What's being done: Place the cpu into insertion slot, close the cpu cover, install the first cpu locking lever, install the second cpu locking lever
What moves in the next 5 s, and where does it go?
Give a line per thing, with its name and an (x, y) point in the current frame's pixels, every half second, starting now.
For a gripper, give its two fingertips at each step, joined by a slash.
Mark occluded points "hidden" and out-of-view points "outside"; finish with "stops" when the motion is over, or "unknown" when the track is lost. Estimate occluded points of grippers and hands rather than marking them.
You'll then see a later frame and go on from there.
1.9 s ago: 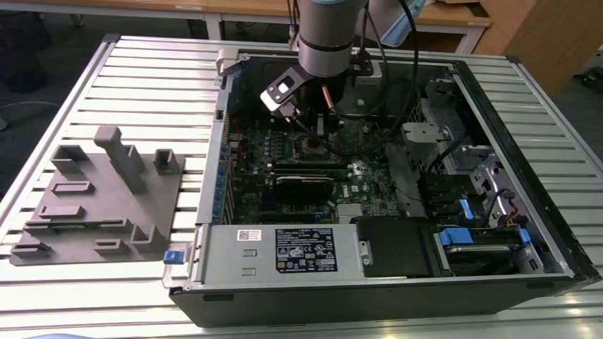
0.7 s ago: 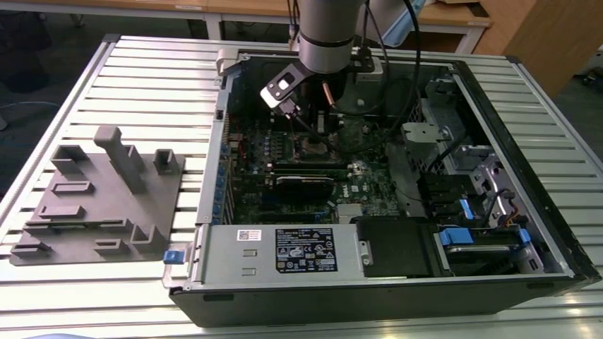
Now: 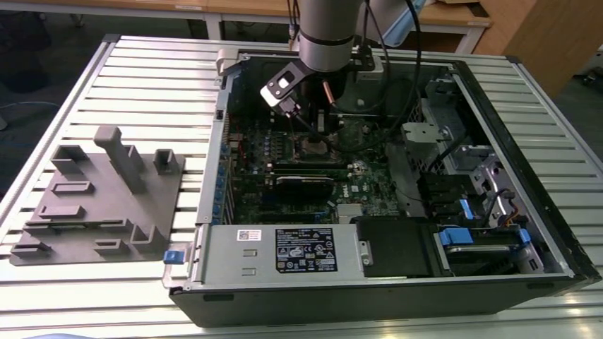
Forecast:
gripper: (315, 142)/(315, 142) (315, 142)/(315, 142) (315, 141)/(315, 141) (316, 140)/(316, 140) (316, 138)/(316, 138) (316, 135)/(316, 135) (317, 132)/(317, 132) (317, 130)/(317, 129) (318, 127)/(318, 127) stops

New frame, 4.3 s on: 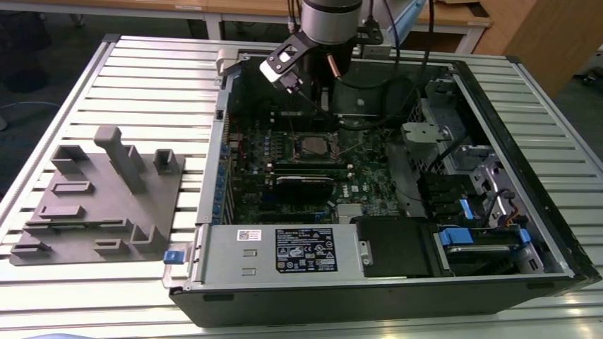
gripper: (318, 126)/(318, 126) (318, 124)/(318, 124) (318, 123)/(318, 123) (318, 123)/(318, 122) (319, 123)/(319, 122) (321, 123)/(321, 122) (323, 123)/(323, 123) (323, 123)/(323, 123) (326, 123)/(326, 123) (330, 123)/(330, 123) (334, 123)/(334, 123)

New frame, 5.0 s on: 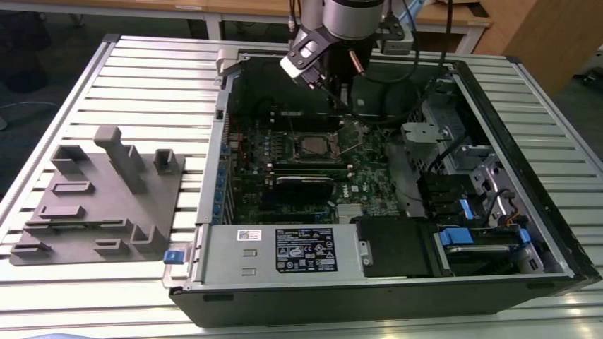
gripper: (334, 123)/(334, 123) (337, 123)/(337, 123) (342, 123)/(342, 123) (347, 123)/(347, 123) (354, 123)/(354, 123) (361, 123)/(361, 123) (367, 123)/(367, 123) (373, 123)/(373, 123) stops

